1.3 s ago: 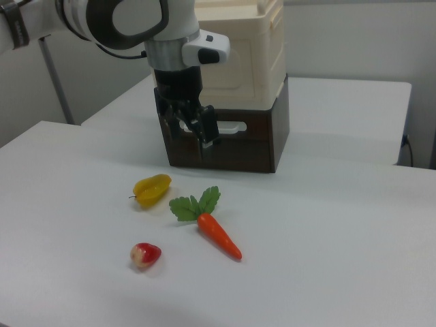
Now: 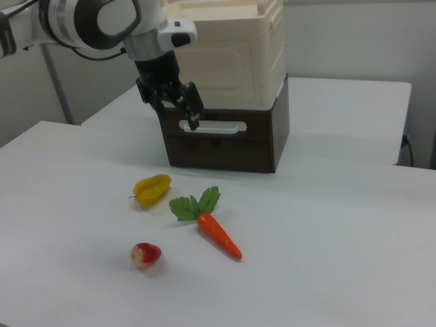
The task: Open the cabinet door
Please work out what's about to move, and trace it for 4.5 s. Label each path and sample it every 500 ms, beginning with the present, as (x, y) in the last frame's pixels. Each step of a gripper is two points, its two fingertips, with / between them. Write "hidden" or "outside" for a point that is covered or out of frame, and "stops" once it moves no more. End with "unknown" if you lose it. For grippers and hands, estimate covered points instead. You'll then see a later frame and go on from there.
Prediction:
black robot gripper: (162, 117)/(194, 129) (150, 96)/(181, 103) (151, 79)/(173, 85) (158, 72)/(171, 77) (164, 70)/(170, 74) (161, 75)/(167, 78) (157, 80)/(163, 83) (152, 91)/(162, 94) (139, 122)/(166, 128) (120, 128)/(155, 142)

